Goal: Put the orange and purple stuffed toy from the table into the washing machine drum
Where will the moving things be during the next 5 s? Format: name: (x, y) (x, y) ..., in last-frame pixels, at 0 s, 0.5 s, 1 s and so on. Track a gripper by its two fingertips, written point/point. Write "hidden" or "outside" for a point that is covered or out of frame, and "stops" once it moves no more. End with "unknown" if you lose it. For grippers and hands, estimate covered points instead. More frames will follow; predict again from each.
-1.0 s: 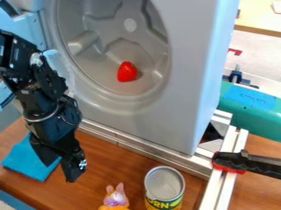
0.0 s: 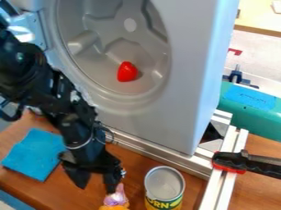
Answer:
orange and purple stuffed toy: (115, 203) (118, 206) (108, 208) (87, 199) (99, 156) (84, 101) (86, 87) (97, 86) (108, 85) (119, 84) (120, 84)
black robot gripper: (82, 188)/(111, 192) (98, 199)/(127, 203) (97, 206)/(124, 208) (79, 196)/(98, 200) (92, 141)/(109, 154) (81, 90)/(93, 101) (84, 77)/(95, 88) (94, 77)/(105, 88) (104, 77)/(115, 88) (113, 77)/(126, 88) (110, 77)/(129, 90)

